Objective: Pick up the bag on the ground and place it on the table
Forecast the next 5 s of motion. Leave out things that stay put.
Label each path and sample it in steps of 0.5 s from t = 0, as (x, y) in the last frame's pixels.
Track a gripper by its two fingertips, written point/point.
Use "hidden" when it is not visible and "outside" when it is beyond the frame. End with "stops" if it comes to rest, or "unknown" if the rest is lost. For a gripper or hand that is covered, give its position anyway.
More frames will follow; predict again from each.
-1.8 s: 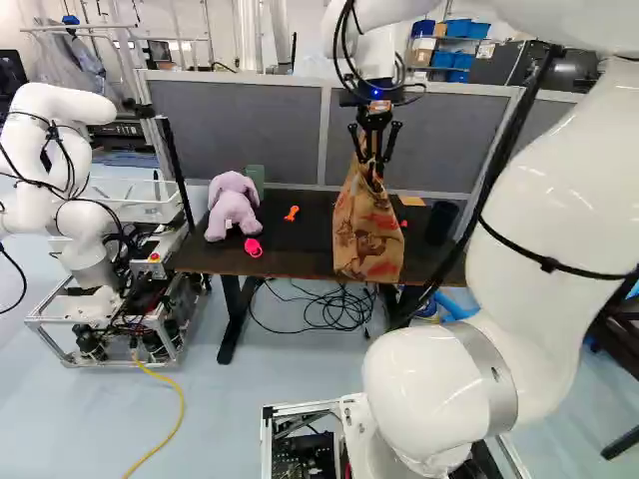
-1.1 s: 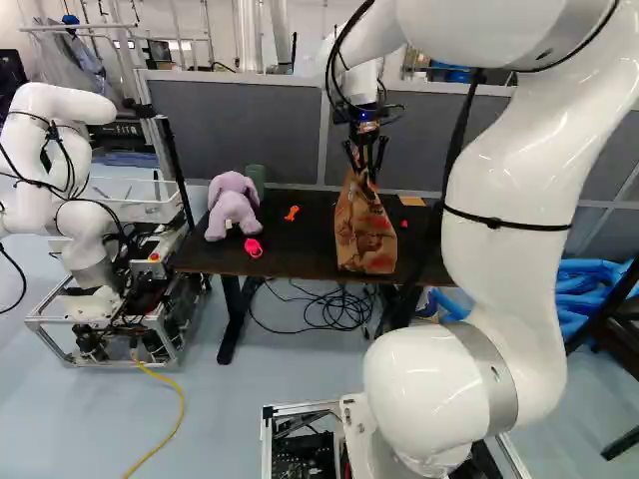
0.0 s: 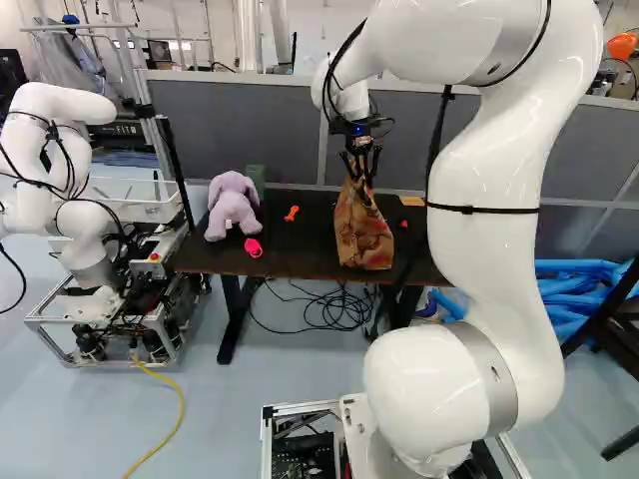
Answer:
brown paper bag: (362, 223) (361, 221) (361, 220) (361, 219) (361, 219) (361, 219) (361, 219) (361, 219) (359, 213) (356, 205) (352, 197)
robot's right gripper: (365, 199)/(368, 198) (352, 198)/(380, 194) (345, 192)/(388, 185) (343, 182)/(389, 178) (338, 172)/(387, 171) (335, 161)/(385, 163) stops

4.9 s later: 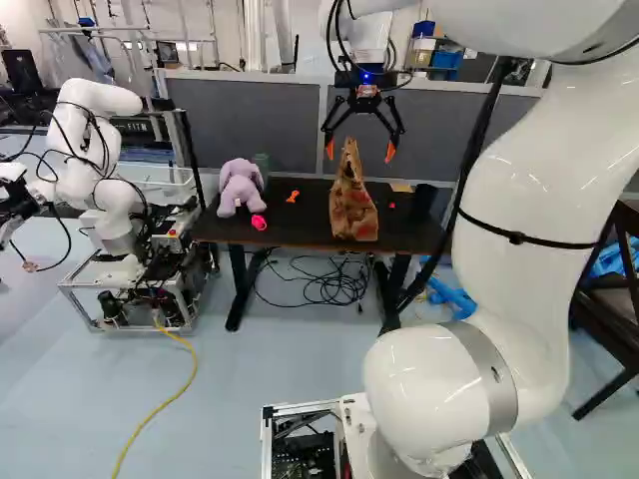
robot's right gripper: (334, 160)/(385, 162) (334, 160)/(385, 162) (334, 160)/(385, 162) (334, 160)/(385, 163) (333, 164)/(383, 167) (331, 169)/(379, 173) (329, 176)/(374, 181) (326, 184)/(369, 190) (324, 192)/(366, 197) (324, 199)/(365, 203) (325, 205)/(366, 207)

